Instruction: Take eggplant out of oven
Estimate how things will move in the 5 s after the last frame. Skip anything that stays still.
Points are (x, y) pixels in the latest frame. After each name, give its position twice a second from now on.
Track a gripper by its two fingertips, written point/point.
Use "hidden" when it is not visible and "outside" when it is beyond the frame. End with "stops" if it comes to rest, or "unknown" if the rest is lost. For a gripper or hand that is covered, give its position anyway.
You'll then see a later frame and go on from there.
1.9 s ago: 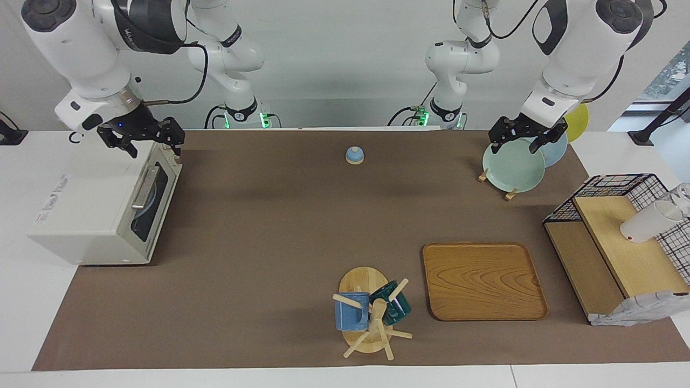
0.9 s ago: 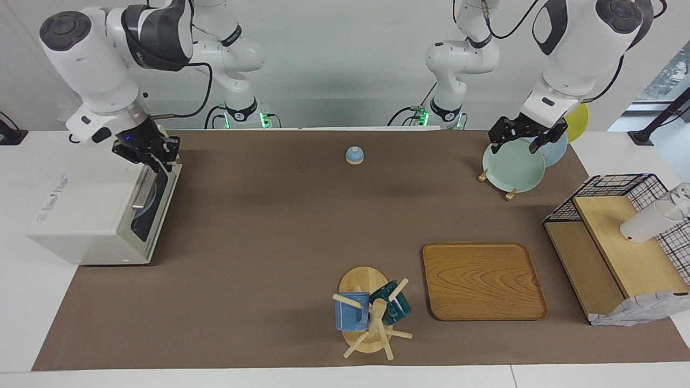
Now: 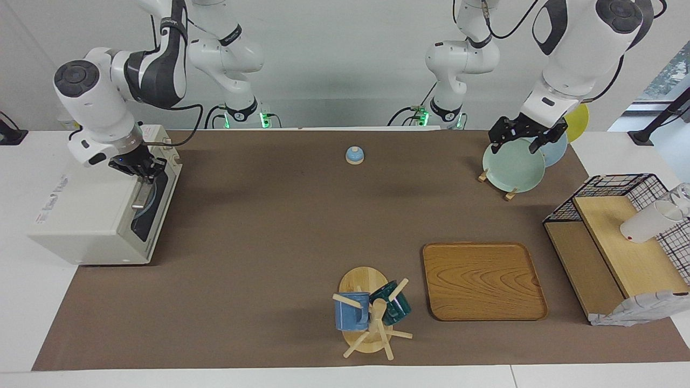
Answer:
toaster oven door: (154, 204) (155, 206) (173, 212) (187, 217) stops
light blue plate: hidden hidden (142, 197) (148, 198) (152, 198) (156, 198) (156, 198) (157, 199) (189, 202) (259, 186) (323, 194)
dark purple eggplant: hidden hidden (134, 200) (144, 200) (147, 200) (149, 201) (149, 202) (155, 203) (187, 202) (259, 187) (323, 195)
robot's left gripper: (497, 151)/(532, 150) (497, 151)/(532, 150) (497, 151)/(532, 150) (497, 151)/(532, 150) (497, 151)/(532, 150) (496, 151)/(531, 150) (495, 150)/(530, 150) (497, 155)/(533, 154) (496, 167)/(530, 166) (500, 173)/(534, 172) (510, 177)/(543, 175)
robot's right gripper: (150, 181)/(150, 181) (158, 183)/(158, 183) (201, 204)/(201, 204) (219, 223)/(219, 223) (225, 223)/(227, 222) (178, 196)/(203, 198) (171, 204)/(198, 205) (183, 206)/(194, 206) (217, 197)/(217, 197) (286, 180)/(286, 180) (360, 201)/(360, 201)

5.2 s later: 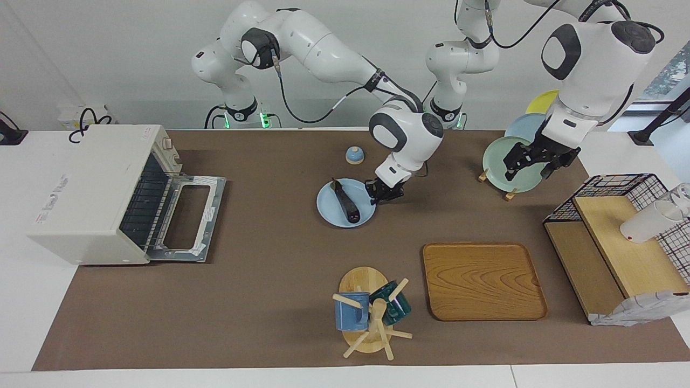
toaster oven door: (188, 218) (188, 218) (188, 218) (188, 218) (188, 218) (188, 218) (184, 216) (166, 209) (157, 205) stops
dark purple eggplant: (346, 203) (365, 196) (364, 196) (364, 196) (364, 196) (364, 196) (364, 196) (362, 197) (412, 210) (468, 236) (493, 271)
robot's left gripper: (512, 178)/(544, 176) (511, 178)/(544, 176) (497, 180)/(529, 179) (397, 198)/(428, 198) (355, 203)/(383, 204) (351, 205)/(378, 204) (348, 203)/(373, 202) (354, 203)/(364, 203) (380, 207)/(391, 206) (473, 238)/(485, 237) (490, 283)/(501, 280)
robot's right gripper: (373, 204)/(373, 204) (377, 208)/(387, 210) (335, 191)/(338, 191) (238, 204)/(238, 204) (224, 214)/(224, 214) (225, 218)/(225, 218) (219, 217)/(219, 217) (186, 195)/(186, 195) (147, 171)/(147, 171) (151, 156)/(168, 155) (140, 149)/(181, 147)

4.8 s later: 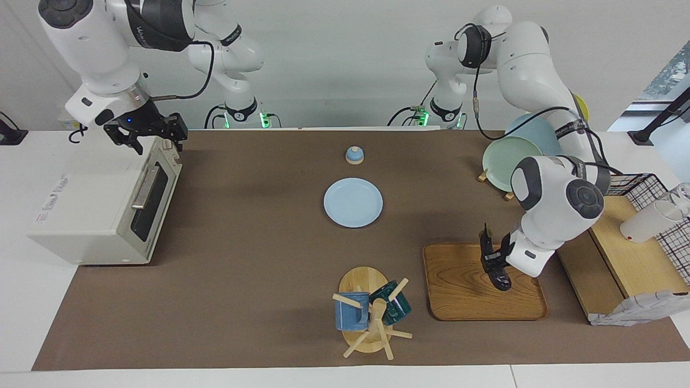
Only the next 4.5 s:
dark purple eggplant: (494, 265) (492, 280) stops
robot's left gripper: (488, 270)/(499, 268) (487, 287)/(498, 284) (485, 284)/(507, 279) (515, 239)/(546, 233) (526, 173)/(559, 168) (503, 153)/(535, 149) (498, 151)/(531, 147) (499, 150)/(532, 147) (503, 137)/(537, 134) (505, 139)/(539, 135)

